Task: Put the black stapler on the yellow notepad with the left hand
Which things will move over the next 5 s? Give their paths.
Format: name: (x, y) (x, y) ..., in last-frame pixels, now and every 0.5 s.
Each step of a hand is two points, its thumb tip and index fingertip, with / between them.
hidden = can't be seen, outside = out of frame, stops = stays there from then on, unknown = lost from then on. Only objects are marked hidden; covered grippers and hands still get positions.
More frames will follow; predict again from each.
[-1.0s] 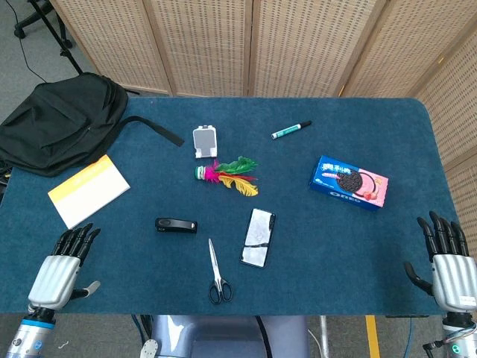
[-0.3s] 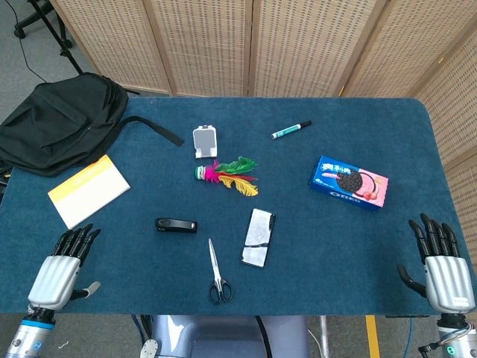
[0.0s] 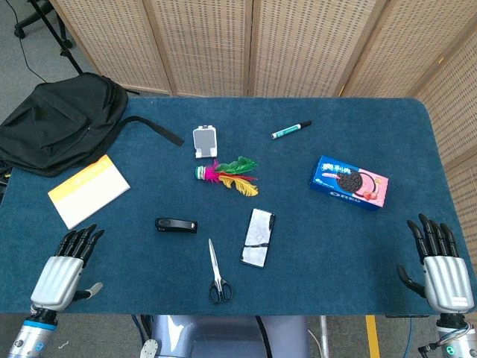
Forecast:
black stapler: (177, 225) (177, 225) (177, 225) (177, 225) (177, 225) (177, 225) (177, 225) (176, 227) (178, 225) (163, 213) (134, 199)
left robot hand: (101, 284)/(104, 230) (103, 281)/(106, 228) (116, 267)/(121, 216) (141, 246)/(151, 212) (154, 241)/(165, 213) (165, 239)/(176, 215) (172, 240)/(182, 218) (173, 237)/(181, 221) (175, 231)/(182, 220) (161, 218)/(167, 208) (133, 205)/(140, 194)
right robot hand: (399, 266)/(408, 221) (397, 266)/(406, 222) (395, 267)/(403, 222) (391, 268)/(396, 224) stops

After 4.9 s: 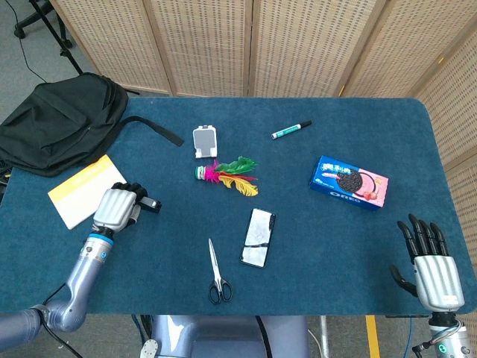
black stapler: (140, 201) (112, 193) (89, 187) (81, 189) (73, 192) (71, 195) stops
left robot hand: (139, 207)/(145, 195) (110, 198)/(117, 187) (88, 193)/(95, 181) (80, 195)/(87, 183) (72, 198)/(78, 184) (70, 202)/(77, 187) (73, 208)/(78, 186) (77, 213)/(79, 177) (93, 213)/(91, 163) (104, 242)/(106, 187) (97, 264)/(97, 209)
right robot hand: (392, 266)/(399, 222) (391, 267)/(396, 223) (388, 268)/(391, 225) (385, 269)/(389, 225) (384, 269)/(387, 226) (383, 269)/(385, 226) (383, 269)/(386, 225) (383, 268)/(386, 225) (382, 268)/(384, 225) stops

